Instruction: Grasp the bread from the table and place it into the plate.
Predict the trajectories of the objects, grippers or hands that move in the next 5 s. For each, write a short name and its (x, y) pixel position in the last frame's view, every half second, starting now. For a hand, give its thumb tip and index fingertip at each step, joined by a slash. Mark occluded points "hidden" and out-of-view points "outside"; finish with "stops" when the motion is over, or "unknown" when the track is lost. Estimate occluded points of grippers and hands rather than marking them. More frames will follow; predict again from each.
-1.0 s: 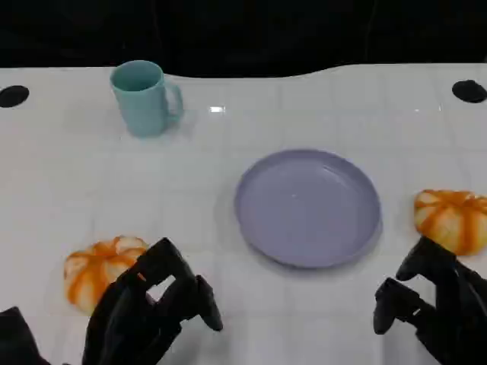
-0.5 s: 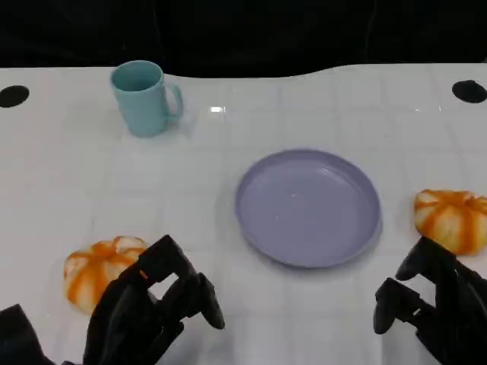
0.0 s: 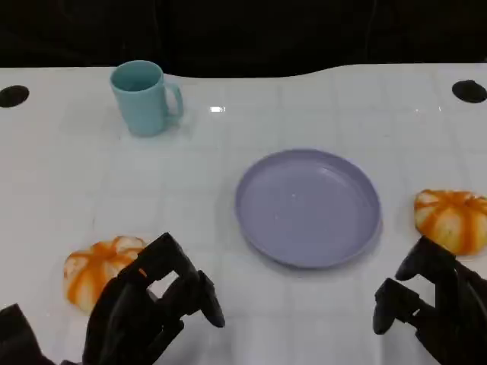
orange-striped bread bun: (108, 275) (108, 275) (108, 275) (108, 275) (108, 275) (109, 274) (111, 273) (117, 269) (132, 246) (171, 205) (220, 176)
left black robot hand: (221, 325)/(194, 281) (220, 301)/(217, 246) (182, 307)/(200, 220) (143, 318)/(170, 218) (118, 317)/(148, 228) (110, 309)/(137, 239) (107, 299)/(135, 243) (120, 292)/(138, 246) (141, 272)/(148, 231) (177, 233)/(181, 190) (223, 204)/(228, 162)

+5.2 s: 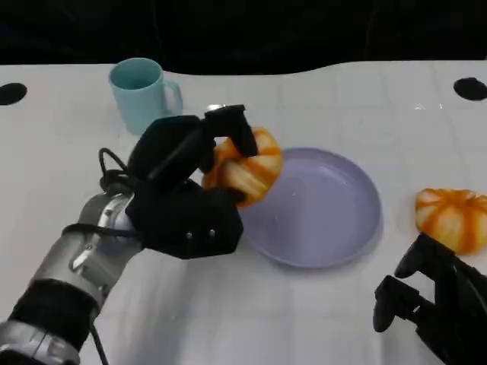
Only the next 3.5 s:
orange-striped bread bun: (242, 167) (285, 167) (298, 178) (303, 206) stops
left black robot hand: (243, 196)/(250, 154) (283, 196)/(297, 154) (299, 205)/(312, 166) (297, 211)/(324, 156) (293, 204)/(317, 143) (289, 197)/(310, 131) (271, 230)/(275, 171) (250, 273)/(234, 225)
right black robot hand: (378, 329)/(397, 275) (376, 332)/(393, 278) (376, 335)/(393, 281) (377, 336)/(395, 282) (377, 336)/(395, 283) (377, 337)/(396, 284) (378, 339)/(397, 285) (379, 341)/(398, 286)

